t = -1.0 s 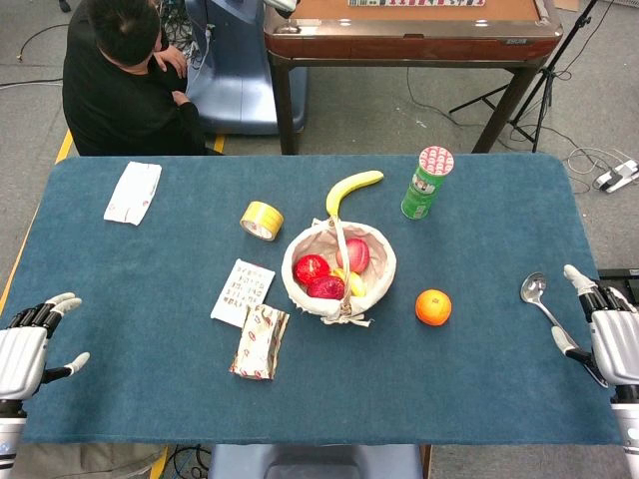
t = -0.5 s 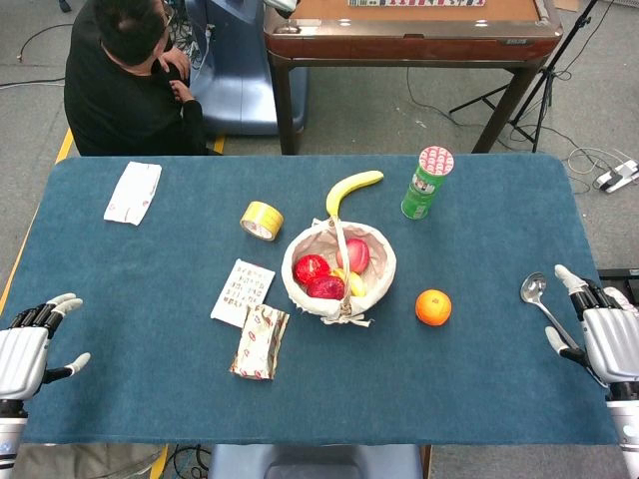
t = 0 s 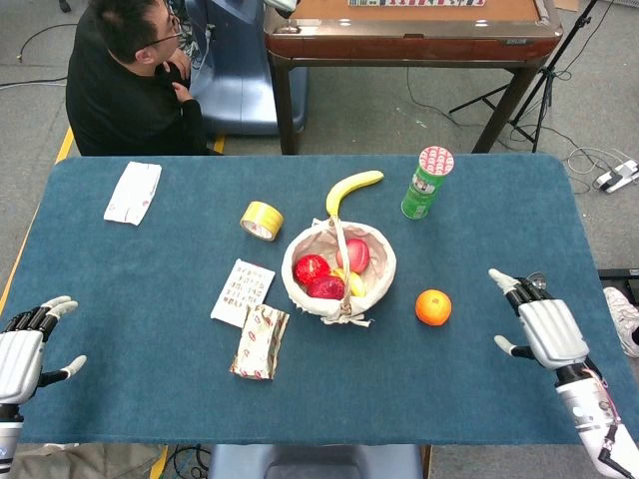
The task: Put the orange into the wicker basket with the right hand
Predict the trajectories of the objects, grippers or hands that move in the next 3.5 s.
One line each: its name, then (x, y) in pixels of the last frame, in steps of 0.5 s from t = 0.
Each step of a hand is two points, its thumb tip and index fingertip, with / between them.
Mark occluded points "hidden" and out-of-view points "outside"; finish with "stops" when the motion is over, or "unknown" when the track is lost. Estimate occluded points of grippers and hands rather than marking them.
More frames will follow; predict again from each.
orange: (433, 307) (433, 307) (433, 307) (423, 296) (401, 271) (383, 259) (365, 271) (369, 270)
left hand: (84, 358)/(76, 303) (75, 362)/(66, 307) stops
right hand: (497, 338)/(491, 271) (452, 341)/(433, 278) (440, 332)/(424, 282) (427, 315)/(413, 278) (404, 292)/(391, 251) (387, 280)/(376, 237) (393, 276)/(378, 220) (468, 291)/(464, 233)

